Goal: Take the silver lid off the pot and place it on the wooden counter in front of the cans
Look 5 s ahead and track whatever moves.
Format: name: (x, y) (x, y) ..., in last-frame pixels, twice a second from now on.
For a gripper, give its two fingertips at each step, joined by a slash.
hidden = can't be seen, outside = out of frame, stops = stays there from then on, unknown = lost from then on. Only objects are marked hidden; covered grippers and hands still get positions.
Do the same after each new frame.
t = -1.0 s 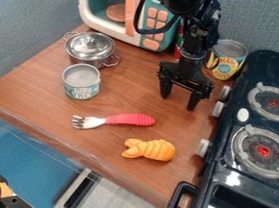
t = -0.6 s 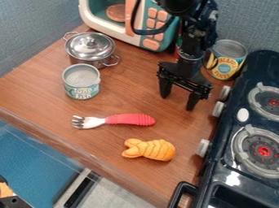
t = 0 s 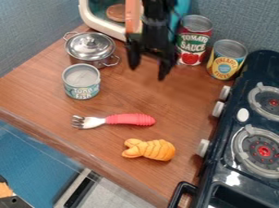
silver lid: (90, 46) (90, 46) (90, 46) (91, 46) (92, 46) (93, 46) (98, 47) (117, 53) (159, 69) (179, 87) (184, 92)
silver pot: (91, 51) (91, 51) (91, 51) (92, 50) (93, 50) (93, 50) (95, 53) (100, 57) stops
black robot gripper: (133, 69)/(161, 80) (105, 38)/(134, 46) (86, 39)/(115, 43) (84, 47)/(110, 49) (86, 44)/(106, 47) (88, 44)/(99, 45) (94, 44)/(102, 45) (112, 49)/(120, 51) (154, 65)/(162, 67) (174, 83)/(183, 86) (179, 88)/(190, 92)

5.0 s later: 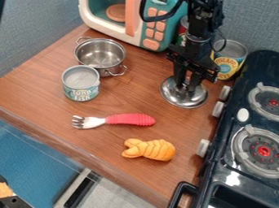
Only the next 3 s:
black robot gripper: (179, 88)/(190, 92) (169, 80)/(193, 91) (169, 65)/(195, 78) stops

